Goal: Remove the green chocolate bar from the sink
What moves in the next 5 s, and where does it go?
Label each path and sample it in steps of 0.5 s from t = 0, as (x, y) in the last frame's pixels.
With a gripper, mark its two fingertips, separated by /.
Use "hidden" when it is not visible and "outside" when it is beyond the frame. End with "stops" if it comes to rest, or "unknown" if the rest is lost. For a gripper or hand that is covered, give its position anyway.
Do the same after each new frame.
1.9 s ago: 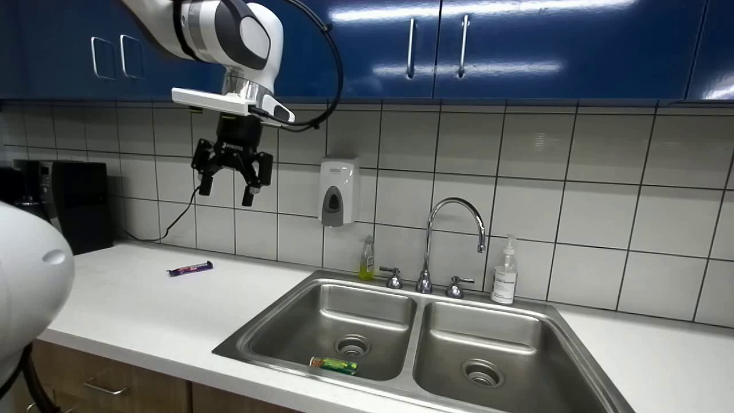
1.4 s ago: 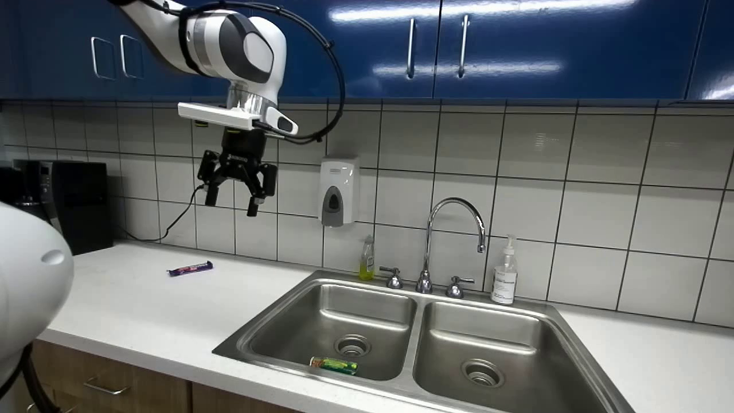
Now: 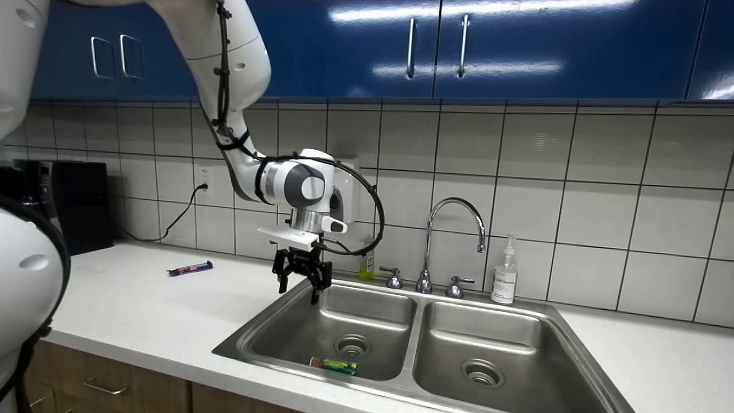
gripper: (314, 303)/(284, 294) (334, 324)/(305, 315) (344, 349)/(315, 339) (352, 353)/(324, 342) (352, 352)/(324, 342) (352, 352)/(324, 342) (348, 353)/(320, 343) (345, 356)/(320, 344) (338, 356)/(317, 342) (336, 355)/(321, 339) (337, 362)/(327, 344)

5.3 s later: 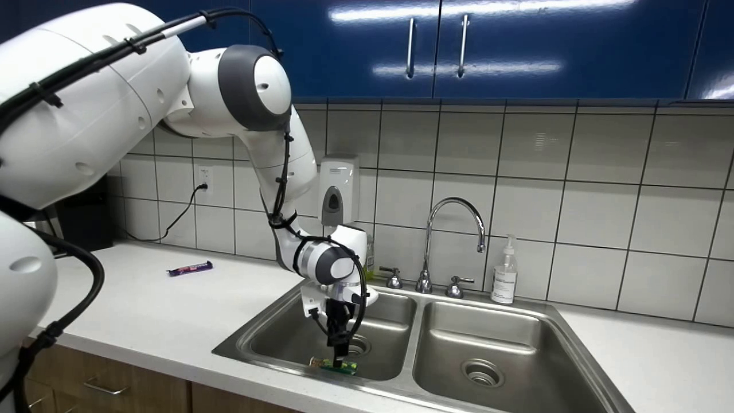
green chocolate bar: (334, 365) (334, 365) (334, 365) (334, 365) (334, 365) (334, 365) (338, 358) (342, 341) (338, 333) (328, 323) (313, 311)
gripper: (338, 367)/(330, 348) (344, 372)/(337, 352) (345, 376)/(339, 356) (346, 379)/(341, 359) (347, 376)/(344, 367) (347, 376)/(344, 367) (353, 366)/(350, 358) (355, 347)/(352, 339) (353, 339)/(348, 332) (347, 328)/(338, 323) (328, 313)/(317, 309)

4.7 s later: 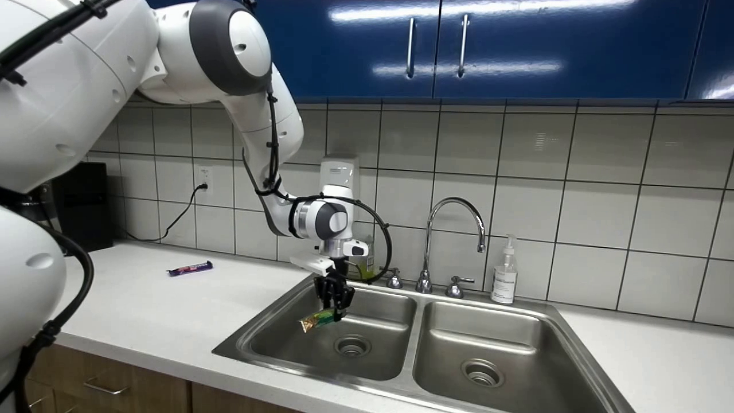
green chocolate bar: (322, 318) (306, 306) (283, 303) (259, 300) (226, 301) (196, 307) (185, 313) stops
gripper: (338, 321)/(328, 316) (322, 307)/(310, 303) (304, 301)/(290, 298) (278, 300)/(262, 299) (242, 299)/(226, 298) (210, 306)/(192, 306) (200, 311)/(183, 311) (205, 311)/(181, 311) (216, 305)/(180, 305) (224, 296)/(189, 296) (235, 287)/(200, 287)

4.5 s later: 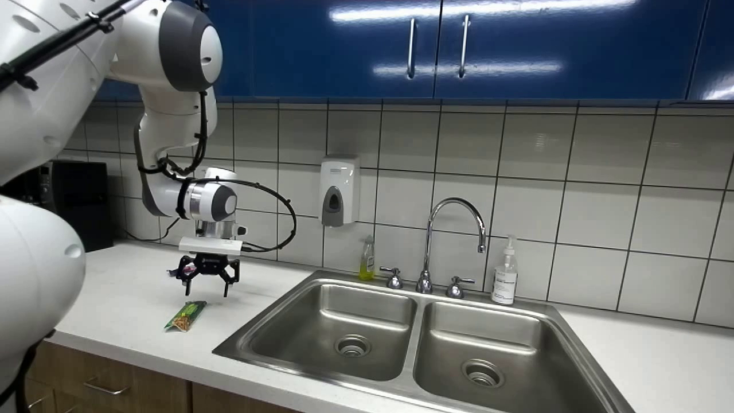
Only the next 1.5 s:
gripper: (225, 296)/(190, 295) (236, 287)/(201, 287) (254, 284)/(218, 284) (275, 289)/(237, 288)

